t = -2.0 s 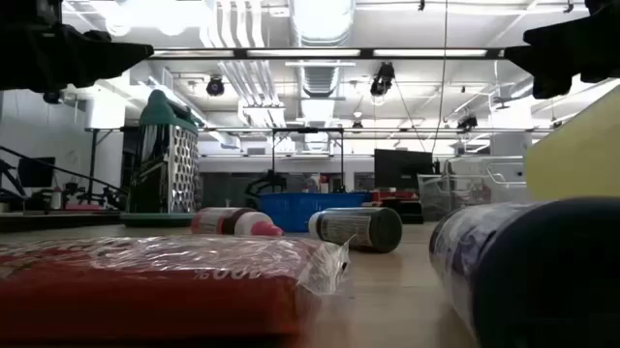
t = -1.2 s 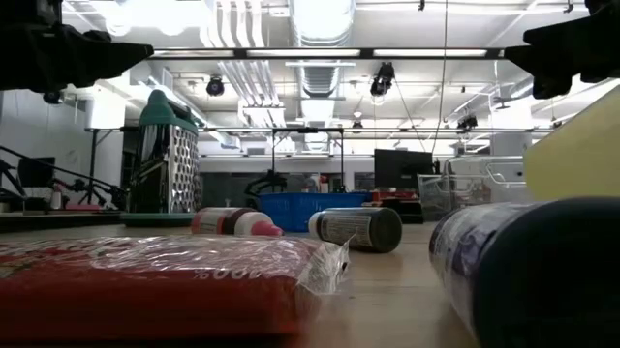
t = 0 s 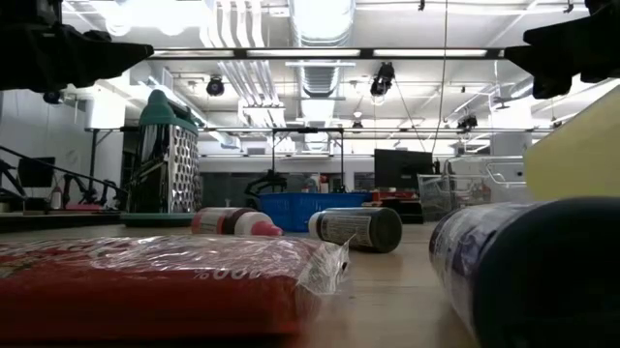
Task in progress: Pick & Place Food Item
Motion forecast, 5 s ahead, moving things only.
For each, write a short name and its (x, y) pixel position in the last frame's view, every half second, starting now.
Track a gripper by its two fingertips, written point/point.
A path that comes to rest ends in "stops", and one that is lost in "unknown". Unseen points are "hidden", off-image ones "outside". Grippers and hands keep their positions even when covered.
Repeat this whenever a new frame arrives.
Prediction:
robot's right gripper: (522, 39)/(504, 53) (522, 39)/(504, 53) (522, 39)/(504, 53) (521, 41)/(504, 52) (521, 41)/(505, 51) (522, 36)/(504, 52) (523, 15)/(505, 35) outside/(498, 15) outside outside outside

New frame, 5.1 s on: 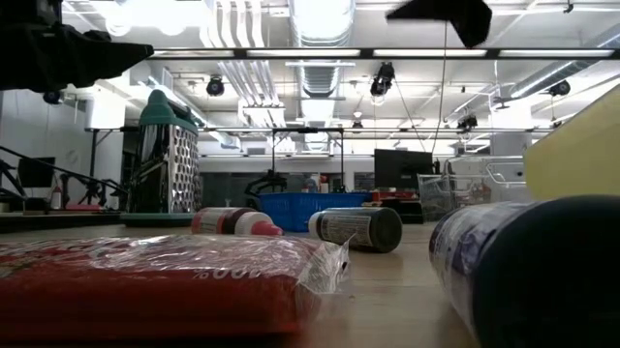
black food coloring bottle: (355, 229) (355, 229) (355, 229) (355, 229) (355, 229) (350, 228) (350, 228) (349, 223) (348, 216) (364, 164) (403, 45)
robot's right gripper: outside/(386, 22) (359, 32)/(376, 53) (345, 115)/(366, 129) (333, 181)/(355, 190) (336, 196)/(358, 204) (339, 222)/(361, 229) (345, 234)/(367, 240) (349, 237)/(367, 242) (349, 235)/(365, 240) (341, 169)/(355, 179) (395, 39)/(401, 62)

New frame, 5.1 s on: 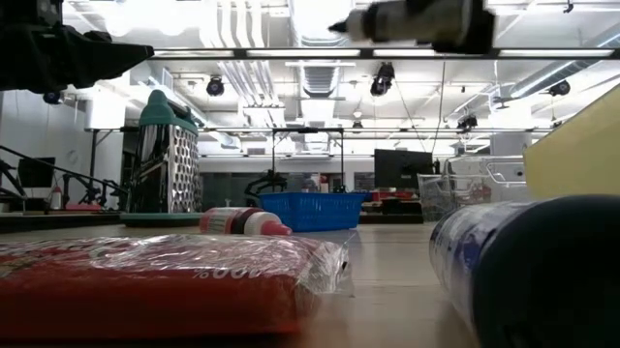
black food coloring bottle: (411, 21) (475, 32) (539, 43) (603, 54) hidden hidden hidden hidden hidden hidden hidden
violet food coloring bottle: (531, 273) (531, 273) (531, 273) (531, 273) (531, 273) (527, 273) (507, 276) (532, 273) stops
yellow plastic tub: (587, 179) (587, 179) (587, 179) (587, 179) (587, 179) (585, 171) (577, 133) (571, 129) (568, 131) (564, 135) (560, 157)
robot's right gripper: (416, 11)/(421, 37) outside outside outside outside outside outside outside outside outside outside

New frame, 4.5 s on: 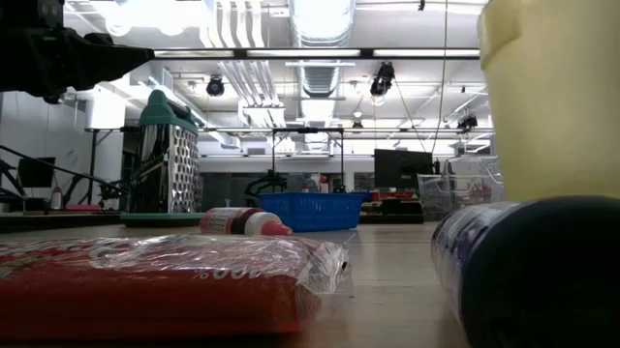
yellow plastic tub: (564, 135) (560, 157) (557, 179) (554, 196) stops
robot's right gripper: outside outside outside outside outside (511, 10)/(509, 43) outside outside/(395, 32) outside/(385, 19) outside outside

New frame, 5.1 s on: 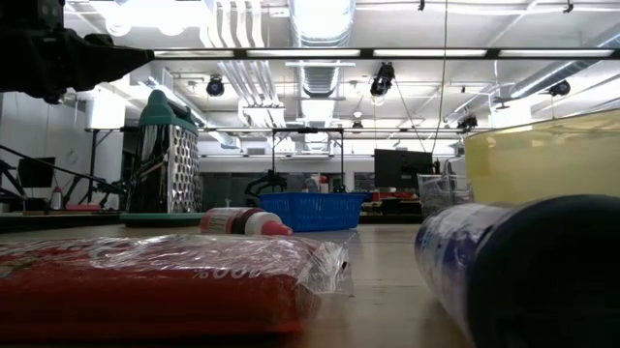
violet food coloring bottle: (523, 271) (523, 271) (523, 271) (523, 271) (522, 270) (521, 270) (521, 269) (521, 268) (505, 226) (464, 120) (422, 15)
robot's right gripper: outside outside outside/(512, 32) (423, 98)/(533, 132) (413, 180)/(514, 209) (422, 247)/(529, 280) (430, 261)/(537, 292) (447, 269)/(520, 290) (420, 230)/(481, 248) (349, 136)/(402, 158) outside/(412, 20)

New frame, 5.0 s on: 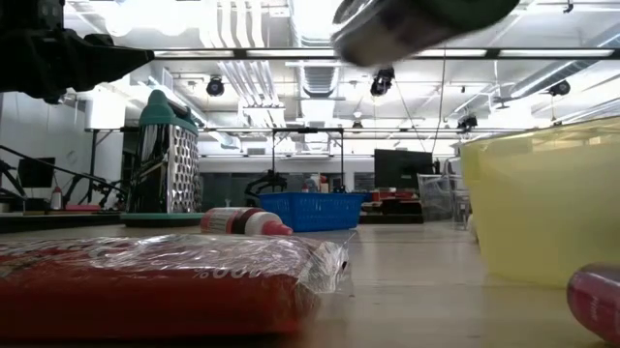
violet food coloring bottle: (422, 15) hidden hidden hidden (600, 23) (614, 58) hidden hidden hidden hidden hidden
robot's right gripper: outside/(412, 20) outside outside outside outside outside outside outside outside outside outside

